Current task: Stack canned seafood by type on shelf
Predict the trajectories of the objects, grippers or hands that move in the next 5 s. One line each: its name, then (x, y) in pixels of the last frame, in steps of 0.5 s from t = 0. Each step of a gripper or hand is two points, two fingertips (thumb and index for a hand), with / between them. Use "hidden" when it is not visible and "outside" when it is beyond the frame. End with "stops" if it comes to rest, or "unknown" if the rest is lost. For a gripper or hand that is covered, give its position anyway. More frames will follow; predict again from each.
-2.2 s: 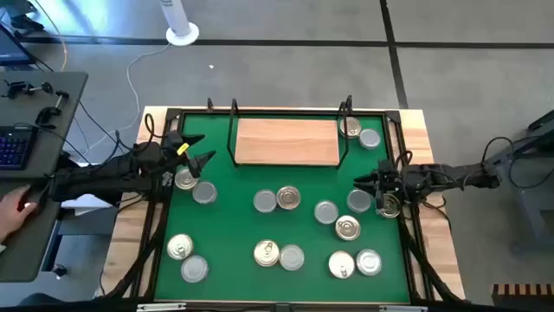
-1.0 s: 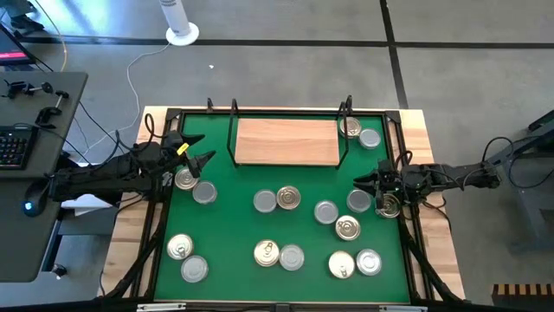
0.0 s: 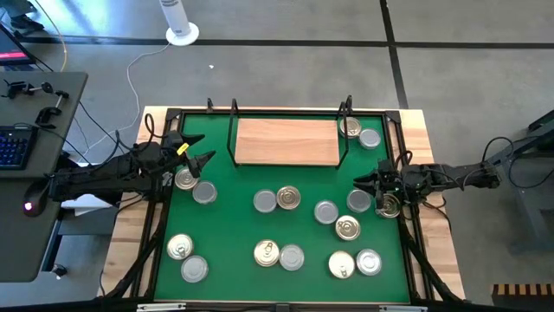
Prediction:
gold pull-tab can: (288, 198) (288, 198) (288, 198) (288, 198) (286, 198) (283, 198) (280, 198) (276, 199) (271, 199) (265, 200) (258, 200)
plain silver can: (265, 201) (265, 201) (265, 201) (265, 201) (263, 201) (260, 202) (257, 202) (252, 203) (247, 203) (241, 204) (235, 205)
robot's left gripper: (205, 136)/(216, 151) (205, 136)/(216, 151) (205, 136)/(216, 151) (205, 136)/(216, 151) (206, 136)/(216, 151) (205, 135)/(216, 152) (205, 135)/(216, 152) (207, 138)/(217, 154) (218, 146)/(224, 163) (221, 150)/(227, 166) (227, 160)/(233, 179)
robot's right gripper: (353, 184)/(354, 180) (353, 183)/(354, 179) (349, 162)/(349, 159) (312, 197)/(312, 192) (303, 212)/(301, 194) (295, 208)/(295, 188) (283, 211)/(283, 191) (275, 213)/(275, 193) (275, 211)/(276, 192) (265, 213)/(265, 193) (264, 210)/(264, 193)

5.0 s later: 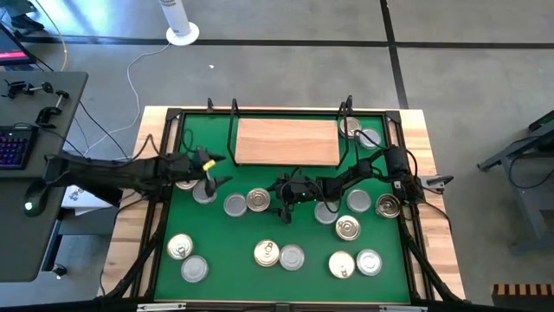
gold pull-tab can: (258, 200) (258, 200) (259, 201) (261, 201) (261, 202) (261, 203) (262, 204) (265, 204) (266, 204) (267, 199) (268, 191)
robot's left gripper: (227, 160)/(233, 179) (236, 181)/(240, 201) (251, 186)/(254, 206) (263, 188)/(264, 209) (259, 189)/(260, 211) (254, 194)/(254, 215) (259, 198)/(258, 215) (262, 197)/(261, 214) (264, 197)/(262, 214) (260, 195)/(259, 212) (245, 181)/(247, 198)

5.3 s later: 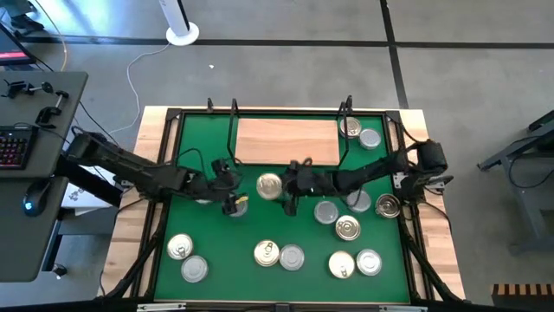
gold pull-tab can: (269, 186) (253, 143) (247, 127) (251, 125) (252, 127) (253, 129) (255, 130) (256, 131) (254, 129) stops
human hand: outside outside (275, 305)/(260, 309) (282, 298)/(265, 306) (283, 298)/(265, 306) (284, 297)/(266, 306) (287, 297)/(268, 307) (288, 298)/(269, 308) outside outside outside
robot's left gripper: (241, 175)/(246, 192) (223, 162)/(232, 179) (224, 164)/(232, 181) (224, 164)/(232, 181) (224, 164)/(232, 181) (224, 164)/(233, 180) (226, 161)/(235, 177) stops
robot's right gripper: (268, 194)/(271, 174) (249, 151)/(256, 135) (245, 138)/(254, 124) (250, 137)/(260, 122) (250, 139)/(260, 124) (252, 141)/(260, 125) (259, 144)/(265, 127) (263, 141)/(269, 124) (265, 133)/(267, 125) (264, 127)/(264, 127) (256, 129)/(256, 128)

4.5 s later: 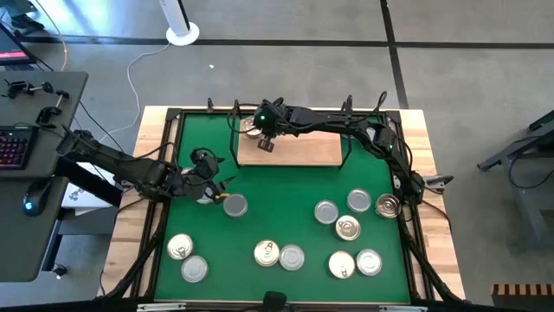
plain silver can: (292, 257) (292, 257) (292, 257) (292, 257) (292, 257) (292, 257) (292, 257) (292, 257) (292, 257) (292, 250) (293, 234)
robot's left gripper: (225, 160)/(234, 176) (225, 160)/(234, 176) (225, 160)/(234, 176) (225, 160)/(234, 176) (225, 160)/(234, 176) (224, 165)/(232, 182) (226, 177)/(233, 195) (252, 205)/(254, 225) (268, 226)/(264, 245) (274, 221)/(271, 240) (276, 221)/(272, 240)
robot's right gripper: (264, 127)/(264, 127) (256, 129)/(256, 128) (256, 127)/(256, 127) (256, 129)/(256, 129) (253, 125)/(255, 121) (268, 149)/(268, 140) (293, 207)/(293, 201) (304, 254)/(304, 248) (305, 270)/(304, 252) (293, 271)/(292, 251) (285, 240)/(291, 222)

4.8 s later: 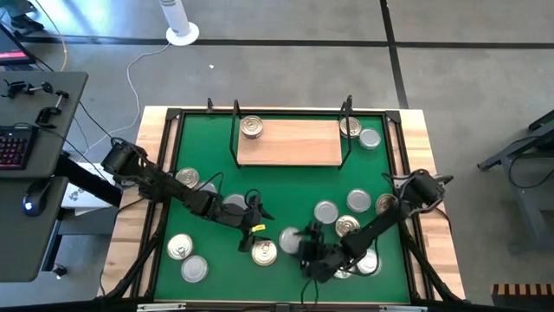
plain silver can: (292, 240) (294, 224) (291, 224) (289, 224) (289, 224) (287, 224) (285, 224) (283, 224) stops
robot's left gripper: (275, 221)/(272, 240) (278, 219)/(274, 237) (282, 214)/(278, 231) (284, 216)/(280, 232) (283, 218)/(280, 230) (281, 218)/(279, 229) (274, 211)/(272, 223) stops
robot's right gripper: (290, 249)/(293, 231) (299, 240)/(305, 221) (298, 237)/(304, 220) (292, 234)/(296, 216) (289, 234)/(292, 213) (288, 235)/(290, 216) (291, 237)/(295, 221) (286, 239)/(292, 219) (284, 240)/(289, 221) (286, 239)/(289, 219) (281, 237)/(284, 217)

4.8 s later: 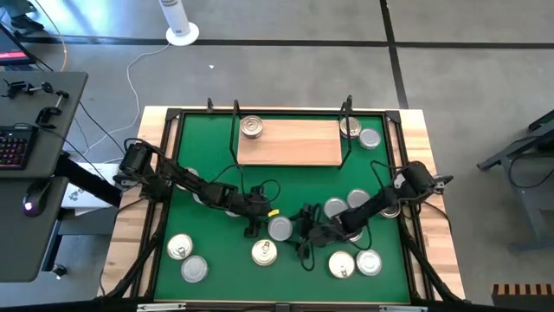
plain silver can: (280, 228) (279, 225) (279, 222) (279, 219) (280, 216) (280, 214) (280, 214) (282, 215) stops
robot's left gripper: (273, 211)/(272, 223) (273, 209)/(273, 221) (266, 201)/(267, 213) (268, 204)/(268, 216) (269, 204)/(269, 216) (270, 204)/(270, 216) (270, 205)/(270, 217) (271, 205)/(271, 217) (272, 205)/(272, 217) (275, 205)/(275, 217) (276, 204)/(276, 216)
robot's right gripper: (281, 239)/(284, 218) (279, 235)/(283, 215) (283, 230)/(288, 214) (283, 232)/(287, 215) (281, 229)/(286, 211) (279, 229)/(284, 207) (280, 227)/(285, 208) (284, 229)/(290, 209) (287, 227)/(293, 206) (282, 223)/(287, 202) (283, 225)/(288, 204)

